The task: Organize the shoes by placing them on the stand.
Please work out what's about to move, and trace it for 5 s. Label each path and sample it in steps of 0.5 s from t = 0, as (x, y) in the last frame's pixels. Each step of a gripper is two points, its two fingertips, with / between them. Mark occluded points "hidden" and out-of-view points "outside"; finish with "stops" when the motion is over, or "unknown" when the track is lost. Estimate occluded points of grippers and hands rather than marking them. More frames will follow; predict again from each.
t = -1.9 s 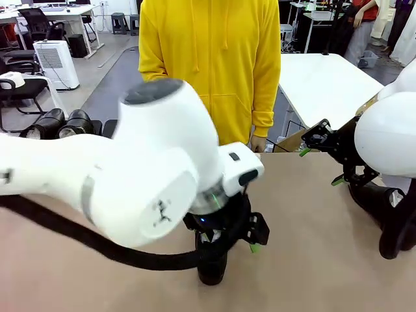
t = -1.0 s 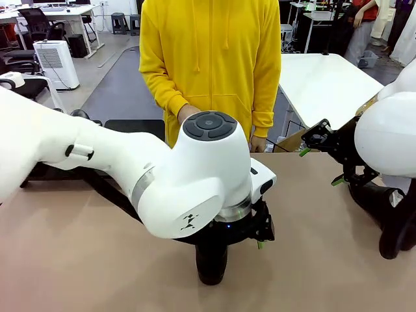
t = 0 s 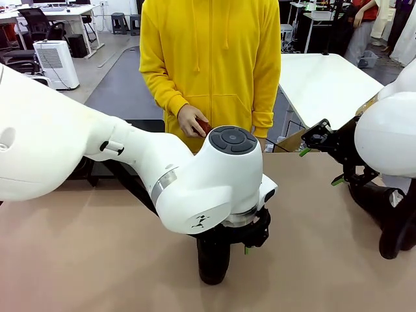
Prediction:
black leather shoe: (213, 240) (217, 239) (216, 235) (158, 178) (124, 144) (113, 134) (112, 137) (111, 140) stops
robot's left gripper: (248, 249)/(225, 247) (235, 249)/(231, 248) (232, 244)/(231, 244) (190, 185)/(188, 184) (123, 145)/(122, 145) (123, 134)/(121, 134) (121, 142)/(120, 141) (115, 142)/(113, 142) (121, 145)/(105, 141) (129, 139)/(99, 134) (130, 144)/(100, 139)

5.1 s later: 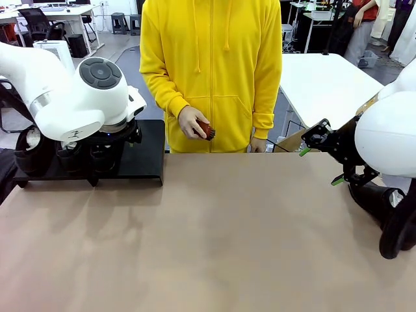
robot's left gripper: (130, 143)/(100, 138) (141, 135)/(110, 132) (167, 171)/(131, 170) (144, 193)/(104, 193) (148, 195)/(108, 195) stops
robot's right gripper: (331, 181)/(303, 154) (331, 181)/(303, 154) (331, 181)/(303, 154) (331, 182)/(303, 155) (375, 191)/(338, 176) (398, 194)/(359, 186) (393, 197)/(356, 193) (387, 199)/(355, 200) (388, 209)/(357, 211) (385, 214)/(360, 217) (379, 215)/(369, 216)

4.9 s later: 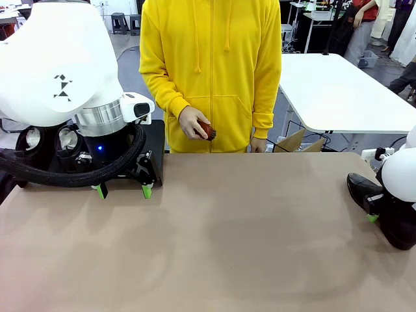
black leather shoe: (385, 210) (385, 207) (373, 204) (317, 202) (269, 210) (250, 221) (244, 224) (243, 225) stops
robot's right gripper: (380, 215)/(367, 217) (376, 215)/(374, 215) (374, 197)/(372, 197) (323, 175)/(320, 174) (260, 217)/(258, 217) (237, 222)/(235, 221) (238, 222)/(226, 220) (242, 210)/(214, 203) (247, 210)/(214, 203) (247, 210)/(214, 203) (251, 204)/(217, 198)

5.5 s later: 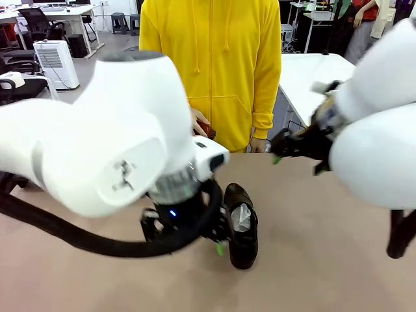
black leather shoe: (241, 226) (241, 226) (241, 226) (241, 226) (241, 226) (241, 226) (232, 217) (208, 195) (184, 172) (152, 146) (138, 137)
robot's left gripper: (219, 250)/(174, 249) (247, 260)/(204, 259) (241, 223)/(202, 225) (241, 228)/(205, 231) (240, 228)/(206, 232) (236, 234)/(214, 236) (231, 235)/(227, 235) (234, 237)/(232, 237) (195, 198)/(194, 198) (133, 149)/(132, 150) (123, 145)/(121, 146)
robot's right gripper: (315, 172)/(278, 159) (351, 173)/(315, 154) (343, 174)/(306, 156) stops

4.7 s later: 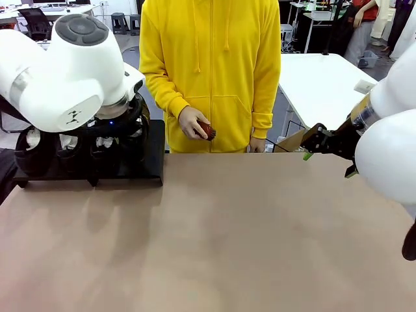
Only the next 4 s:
black leather shoe: (137, 134) (138, 140) stops
robot's left gripper: (122, 140)/(121, 140) (127, 150)/(126, 151) (127, 149)/(126, 149) (126, 150)/(124, 150) (131, 148)/(119, 150) (139, 136)/(113, 141) stops

